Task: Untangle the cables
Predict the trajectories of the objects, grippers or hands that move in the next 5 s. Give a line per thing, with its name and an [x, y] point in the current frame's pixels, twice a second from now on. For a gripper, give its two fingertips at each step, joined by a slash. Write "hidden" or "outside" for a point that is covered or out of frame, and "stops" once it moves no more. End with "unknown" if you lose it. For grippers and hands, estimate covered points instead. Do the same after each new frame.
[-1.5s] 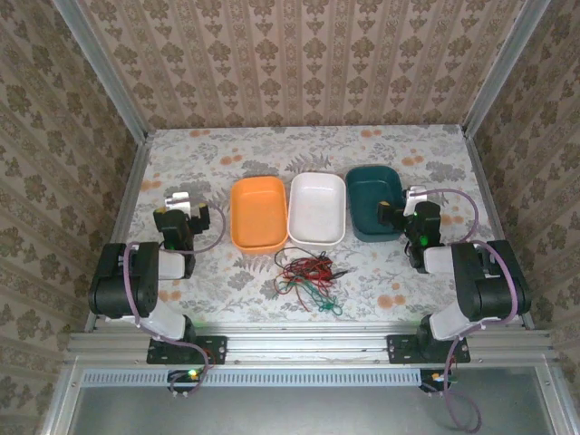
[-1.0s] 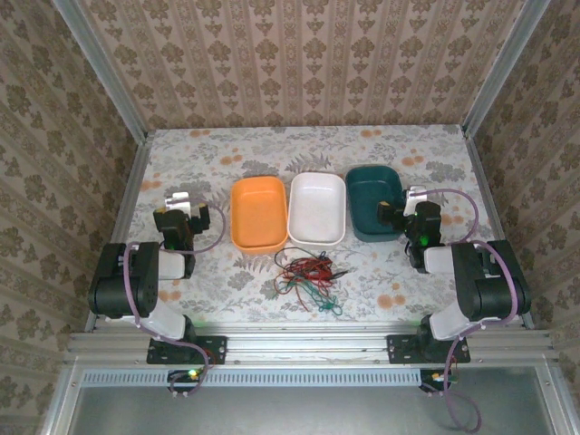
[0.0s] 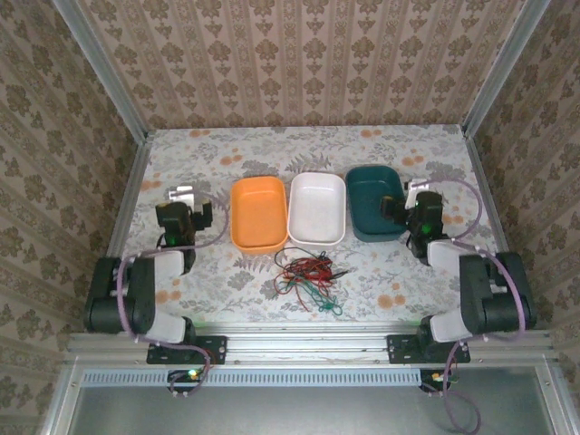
green cable: [305, 288] [305, 288] [305, 288] [305, 288] [305, 288] [307, 285] [316, 269] [325, 254] [339, 246] [355, 243] [371, 240]
green cable: [313, 292] [313, 292] [313, 292] [313, 292] [313, 292] [315, 290] [326, 282] [338, 274] [346, 272] [351, 274] [357, 276]
green cable: [325, 303] [325, 303] [325, 303] [325, 303] [325, 303] [327, 303] [335, 302] [344, 301] [357, 299] [375, 296] [392, 292]
red cable: [307, 279] [307, 279] [307, 279] [307, 279] [307, 279] [308, 280] [313, 282] [318, 284] stops
robot's left gripper: [169, 204]/[201, 202] [204, 219]/[238, 214] [265, 250]/[298, 260] [242, 255]/[274, 254] [244, 261]/[275, 259] [249, 261]/[280, 260] [267, 255]/[297, 261] [302, 265]/[328, 282] [325, 270]/[331, 275] [316, 270]/[316, 270] [297, 268]/[297, 268]
robot's right gripper: [388, 198]/[415, 198] [350, 223]/[372, 220] [325, 282]/[339, 277] [306, 300]/[319, 292] [300, 288]/[313, 279] [308, 289]/[309, 288] [325, 249]/[326, 249] [328, 244]/[328, 244] [343, 235]/[343, 235] [370, 231]/[371, 231] [388, 229]/[389, 229]

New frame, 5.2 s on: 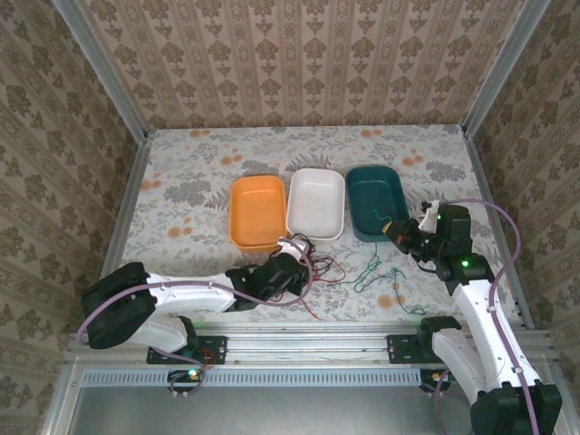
green cable: [377, 239] [373, 230] [369, 221] [365, 211] [371, 212] [377, 212] [383, 213] [378, 209] [372, 206] [368, 203] [368, 203]
green cable: [359, 276] [361, 271] [362, 266] [364, 260] [328, 252] [291, 243] [255, 235] [296, 216] [337, 197] [372, 184] [378, 190]
robot's left gripper: [301, 264]/[307, 267] [319, 252]/[338, 269] [337, 253]/[353, 270] [358, 252]/[364, 259] [351, 258]/[351, 258] [277, 247]/[277, 248] [250, 238]/[251, 239] [263, 234]/[263, 234] [290, 215]/[290, 215] [368, 172]/[368, 172] [352, 171]/[375, 175]
robot's right gripper: [384, 229]/[385, 229] [376, 221]/[377, 222] [375, 208]/[375, 209] [374, 208]/[374, 208] [383, 203]/[383, 203] [416, 201]/[416, 201] [402, 187]/[402, 187] [369, 179]/[384, 186] [386, 197]/[403, 205] [393, 253]/[411, 263] [391, 263]/[409, 271]

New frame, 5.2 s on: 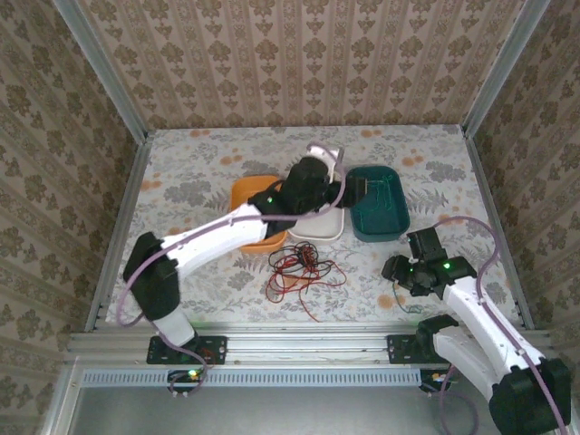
green cable: [401, 292] [401, 292] [399, 293] [396, 294] [399, 291] [380, 225] [375, 206] [374, 203] stops
red cable: [320, 285] [320, 285] [320, 285] [320, 285] [320, 285] [320, 285] [319, 285] [317, 285] [324, 279] [348, 261] [408, 235]
robot's left gripper: [335, 176]/[361, 182] [294, 227]/[321, 230] [291, 222]/[318, 223] [288, 222]/[315, 223] [288, 222]/[315, 223] [285, 226]/[312, 227] [278, 240]/[304, 240] [290, 253]/[315, 257] [295, 257]/[312, 259] [294, 257]/[295, 257] [288, 260]/[289, 259]
robot's right gripper: [388, 272]/[404, 280] [382, 282]/[395, 286] [384, 278]/[389, 279] [388, 273]/[399, 276] [392, 272]/[393, 272] [382, 192]/[382, 192] [360, 203]/[374, 206] [341, 274]/[355, 275] [343, 271]/[344, 271] [390, 249]/[391, 249] [445, 238]/[446, 238]

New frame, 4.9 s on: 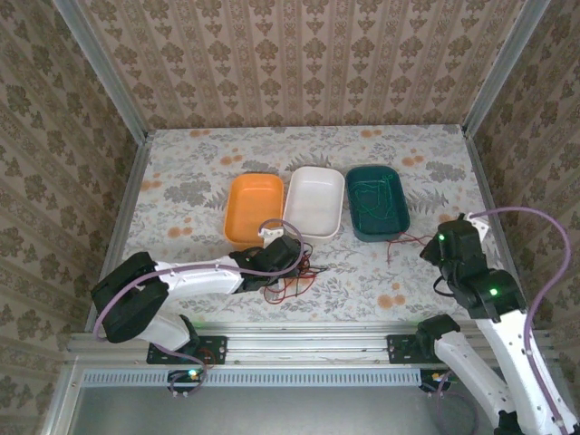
red cable: [410, 243] [401, 206] [353, 181] [322, 178] [308, 189] [313, 198] [316, 201] stops
red cable: [298, 271] [301, 267] [305, 264] [305, 264] [305, 264] [305, 264] [305, 264] [305, 264] [305, 264] [305, 264] [312, 261]
black cable bundle: [298, 262] [303, 261] [307, 262] stops
robot's left gripper: [288, 260]/[289, 259] [301, 258]/[302, 258] [286, 249]/[298, 250] [268, 247]/[287, 245] [267, 247]/[286, 245] [265, 246]/[284, 244] [263, 247]/[283, 245] [266, 245]/[286, 244] [274, 246]/[294, 248] [260, 252]/[280, 251] [271, 255]/[291, 254]
robot's right gripper: [440, 240]/[441, 241] [438, 206]/[439, 207] [375, 169]/[375, 169] [364, 153]/[364, 153] [325, 182]/[325, 182] [356, 185]/[357, 185] [329, 208]/[330, 208] [329, 194]/[347, 196] [317, 242]/[328, 241] [300, 264]/[309, 262] [303, 262]/[304, 262]

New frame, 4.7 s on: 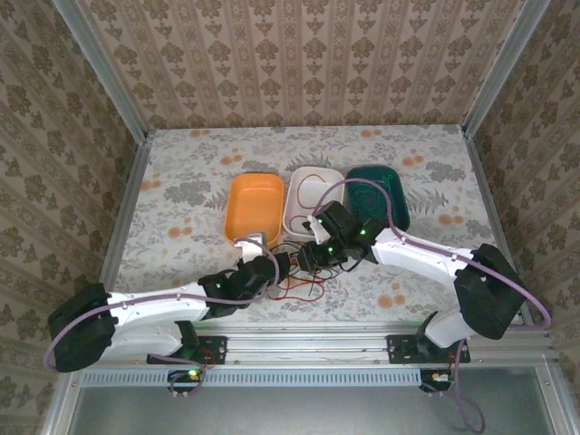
red cable: [305, 264] [316, 260] [326, 256] [342, 243] [367, 220] [366, 217] [365, 217] [361, 218] [347, 211] [326, 191] [306, 170]
red cable: [298, 285] [304, 287] [309, 288] [318, 284] [319, 273] [322, 272] [319, 272] stops
black cable bundle: [307, 262] [313, 262] [318, 263] [324, 262] [325, 260] [327, 260] [323, 261] [320, 261] stops
robot's left gripper: [263, 255]/[283, 253] [277, 253]/[297, 253] [294, 254]/[314, 256] [302, 260]/[319, 263] [304, 258]/[315, 259] [301, 259]/[320, 262] [320, 228]/[342, 240] [333, 214]/[344, 220] [348, 201]/[348, 201] [350, 189]/[350, 189] [298, 133]/[299, 133]
robot's right gripper: [300, 265]/[308, 263] [306, 258]/[306, 258] [334, 239]/[334, 239] [355, 221]/[355, 221] [389, 194]/[390, 194] [401, 190]/[402, 190] [387, 209]/[388, 209] [398, 205]/[399, 205] [368, 240]/[382, 243] [348, 259]/[365, 264] [348, 257]/[366, 261]

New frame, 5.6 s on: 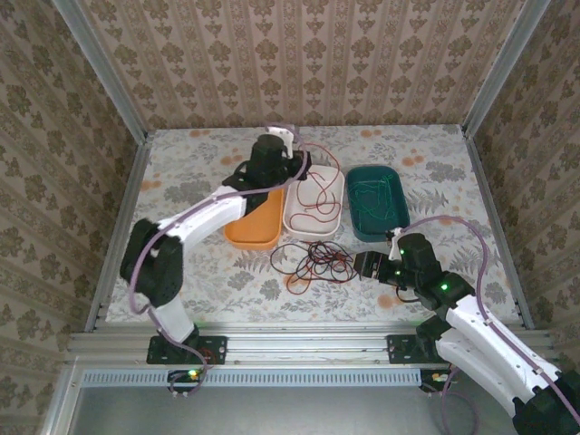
red cable: [321, 180] [317, 201] [318, 208] stops
red cable: [317, 274] [317, 274] [317, 274] [317, 274] [317, 274] [330, 270] [344, 251] [354, 237] [350, 241] stops
black cable bundle: [318, 261] [318, 261] [318, 261] [318, 261] [318, 261] [333, 266] [342, 269] [348, 271] stops
robot's left gripper: [308, 155]/[309, 155] [302, 169]/[320, 170] [300, 190]/[324, 195] [300, 236]/[323, 237] [308, 235]/[329, 237] [322, 241]/[340, 244] [322, 246]/[340, 248] [311, 233]/[333, 238] [324, 230]/[344, 245] [347, 239]/[349, 242] [345, 218]/[345, 219]
robot's right gripper: [355, 261]/[372, 265] [357, 262]/[374, 267] [353, 268]/[370, 272] [341, 271]/[359, 273] [343, 268]/[346, 268] [355, 247]/[355, 247] [375, 223]/[376, 222] [389, 211]/[389, 211] [378, 217]/[379, 217] [375, 215]/[375, 215] [381, 218]/[381, 218]

